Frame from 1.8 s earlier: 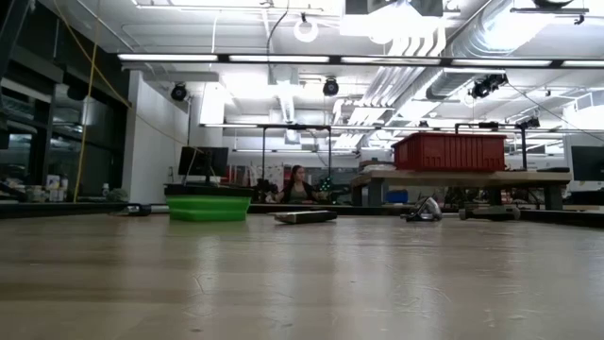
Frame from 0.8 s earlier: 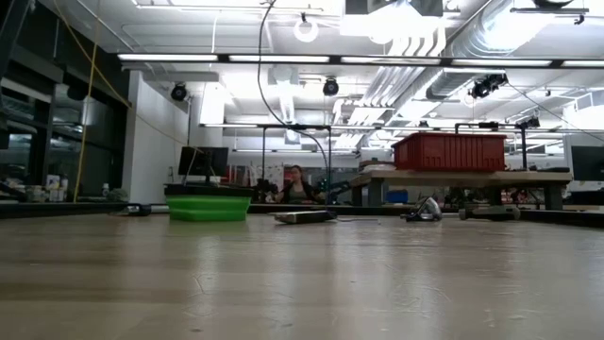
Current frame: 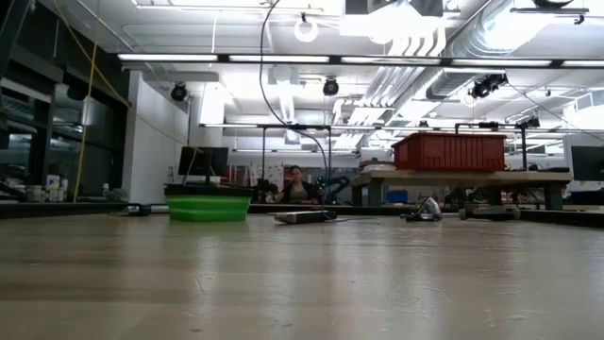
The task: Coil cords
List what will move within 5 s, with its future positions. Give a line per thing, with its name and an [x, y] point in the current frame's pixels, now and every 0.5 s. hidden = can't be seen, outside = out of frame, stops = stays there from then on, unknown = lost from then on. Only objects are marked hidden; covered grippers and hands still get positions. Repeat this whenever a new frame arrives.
dark blue cord: [298, 130] [318, 128] [351, 125] [371, 123] [374, 124] [375, 124] [376, 125] [372, 124] [369, 123] [355, 126] [363, 124]

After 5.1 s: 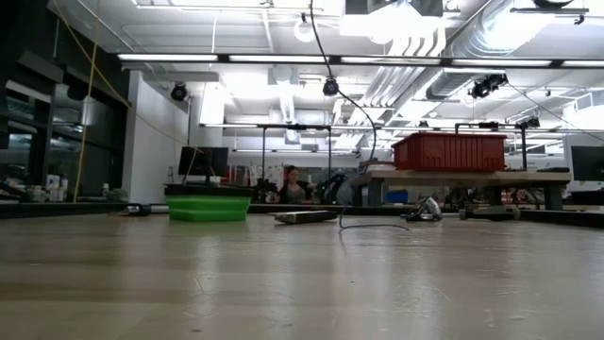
dark blue cord: [366, 123] [343, 127] [292, 121] [251, 115] [247, 115] [242, 118] [238, 121] [240, 119] [239, 120] [239, 119] [281, 91]

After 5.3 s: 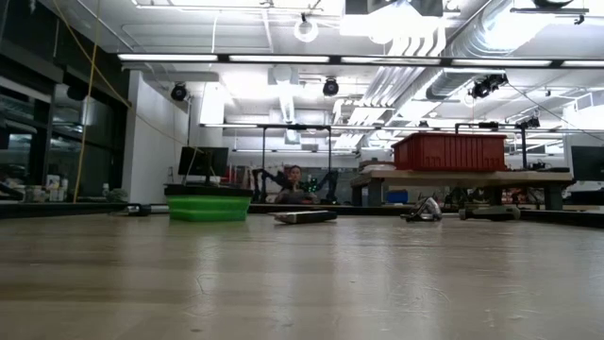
dark blue cord: [304, 76] [307, 83] [319, 96] [301, 86] [285, 78] [271, 74] [265, 72] [306, 76] [301, 68] [241, 71] [285, 74]

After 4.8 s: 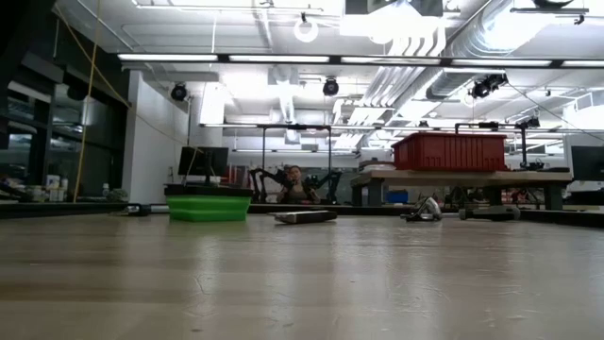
dark blue cord: [269, 71] [316, 80] [219, 66] [276, 62] [275, 69] [295, 61] [324, 48] [340, 41] [348, 38] [347, 37] [314, 44]

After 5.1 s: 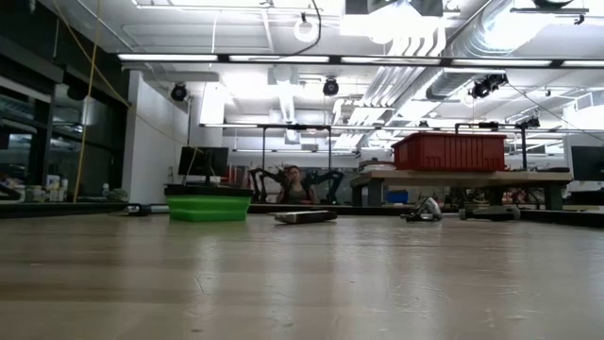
dark blue cord: [308, 45] [362, 61] [367, 55] [364, 46] [337, 34] [332, 36] [306, 29] [284, 23] [281, 21] [292, 24] [289, 29]

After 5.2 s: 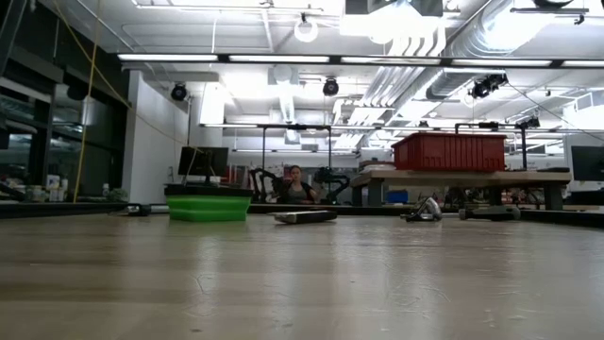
dark blue cord: [288, 30] [251, 33] [264, 38] [261, 34] [260, 30] [267, 23] [270, 17] [269, 11] hidden hidden hidden

